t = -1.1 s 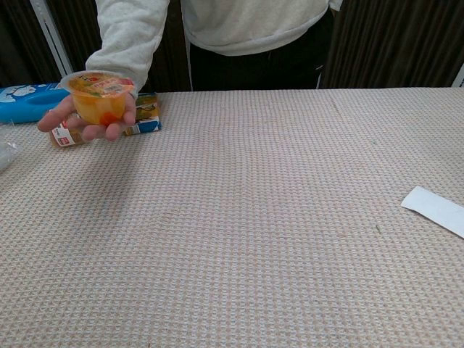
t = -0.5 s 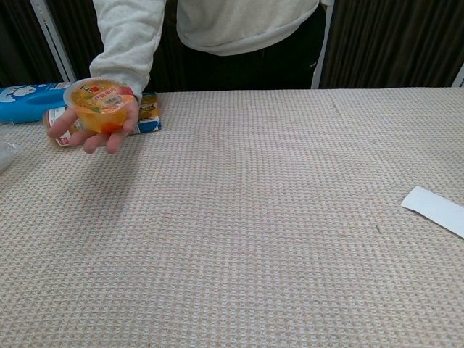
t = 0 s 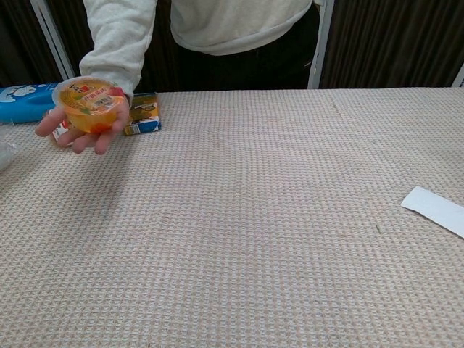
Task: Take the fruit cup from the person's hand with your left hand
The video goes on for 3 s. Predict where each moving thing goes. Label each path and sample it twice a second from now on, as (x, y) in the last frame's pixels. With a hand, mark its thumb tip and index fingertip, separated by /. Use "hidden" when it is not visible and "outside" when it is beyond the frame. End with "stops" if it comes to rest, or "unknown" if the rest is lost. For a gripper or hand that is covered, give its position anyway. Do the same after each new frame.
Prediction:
orange fruit cup: (89, 104) (84, 102) (90, 106) (91, 103) (102, 76) (28, 122) (33, 207)
left five-fingered robot hand: outside (18, 118)/(56, 41) (73, 122)/(102, 65) (78, 127)/(100, 78) (93, 103)/(112, 49) (7, 154)/(40, 89) (16, 236)/(56, 181)
human hand on the right: (38, 133)/(61, 144) (32, 132)/(59, 145) (39, 138)/(77, 153) (41, 141)/(80, 157) (54, 140)/(96, 149) (66, 126)/(110, 143) (60, 114)/(104, 130)

